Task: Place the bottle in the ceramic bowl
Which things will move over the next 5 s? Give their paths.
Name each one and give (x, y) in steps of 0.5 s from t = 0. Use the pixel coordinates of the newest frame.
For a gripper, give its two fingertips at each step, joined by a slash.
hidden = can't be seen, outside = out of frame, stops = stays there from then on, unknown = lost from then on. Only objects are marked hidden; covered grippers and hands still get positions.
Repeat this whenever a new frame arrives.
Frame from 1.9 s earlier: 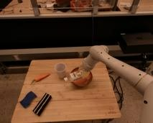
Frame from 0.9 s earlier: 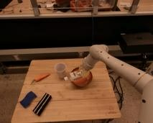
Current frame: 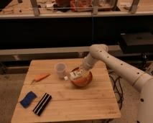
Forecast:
clear plastic bottle with white cap: (77, 74) (77, 74) (77, 74) (77, 74) (77, 73) (78, 73) (78, 72) (78, 72) stops
robot's right gripper: (80, 72)/(79, 70) (80, 72)/(79, 70) (80, 72)/(80, 70) (81, 71)/(80, 69) (81, 71)/(80, 69) (81, 71)/(80, 69) (81, 71)/(80, 69) (82, 71)/(81, 68) (82, 72)/(80, 67) stops

